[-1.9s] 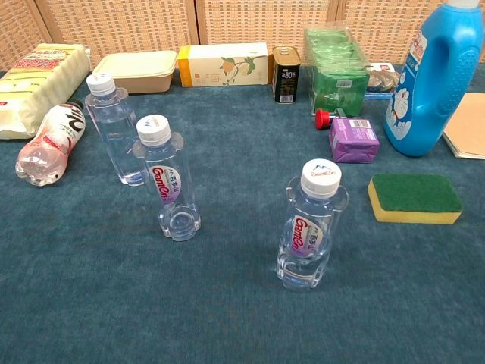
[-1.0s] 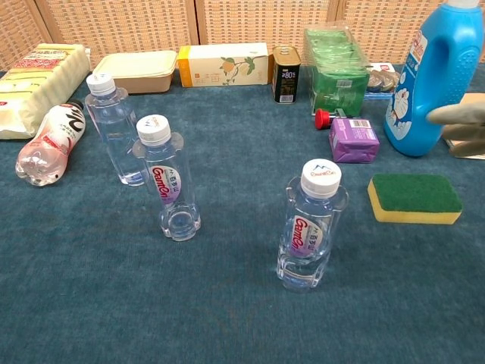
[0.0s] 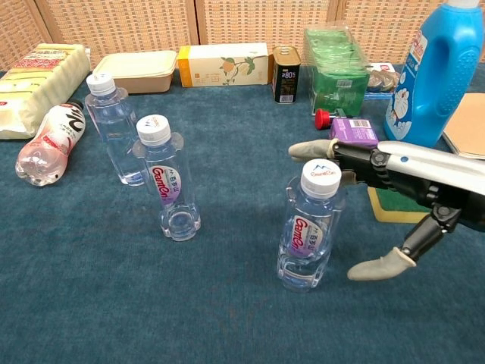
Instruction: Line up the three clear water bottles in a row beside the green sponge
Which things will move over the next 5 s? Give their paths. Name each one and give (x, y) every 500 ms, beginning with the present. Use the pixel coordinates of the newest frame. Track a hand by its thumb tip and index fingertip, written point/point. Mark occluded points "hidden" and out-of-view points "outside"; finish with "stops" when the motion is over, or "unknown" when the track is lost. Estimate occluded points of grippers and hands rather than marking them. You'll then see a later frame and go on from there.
clear water bottle: (309, 227) (315, 230) (333, 195) (349, 155) (361, 154) (372, 157) stops
left robot hand: outside outside outside outside outside outside outside outside outside (0, 186)/(36, 95) (107, 202)/(133, 100)
right robot hand: (349, 275)/(290, 151) (311, 264)/(276, 195) (319, 221)/(305, 174) (336, 177)/(326, 138) (348, 175)/(338, 138) (359, 177)/(348, 141) (396, 180)/(362, 98) (483, 155)/(469, 64) outside outside outside

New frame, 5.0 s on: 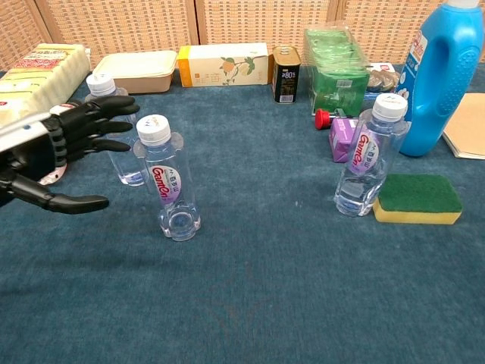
clear water bottle: (167, 180) (167, 180) (172, 169) (217, 144) (269, 137) (291, 147) (299, 153) (301, 158) stops
left robot hand: (107, 202)/(133, 100) (173, 213)/(189, 130) (186, 188)/(198, 144) (237, 161)/(243, 130) (289, 156)/(289, 119) (311, 164)/(307, 126) (319, 171)/(315, 132) (319, 175)/(317, 104) (309, 147)/(308, 54) (187, 33)/(179, 9) (82, 24)/(81, 0)

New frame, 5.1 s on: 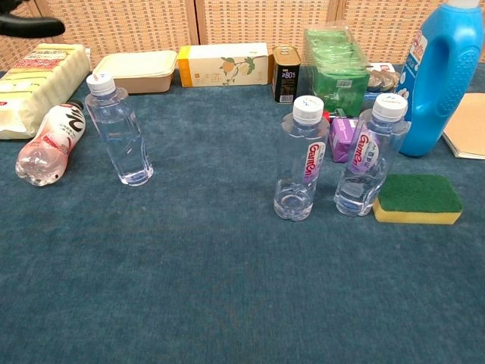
clear water bottle: (120, 132) (120, 132) (120, 132) (123, 138) (152, 145) (230, 162) (236, 161) (239, 162) (242, 163) (236, 162) (235, 162)
left robot hand: (63, 28)/(64, 0) (87, 121)/(85, 52) (130, 143)/(126, 84) (140, 140)/(144, 122) (171, 149)/(177, 129) (252, 171)/(256, 148) (259, 168)/(262, 146) (262, 169)/(264, 148) (264, 178)/(275, 140) (257, 181)/(263, 102) (190, 134)/(196, 40)

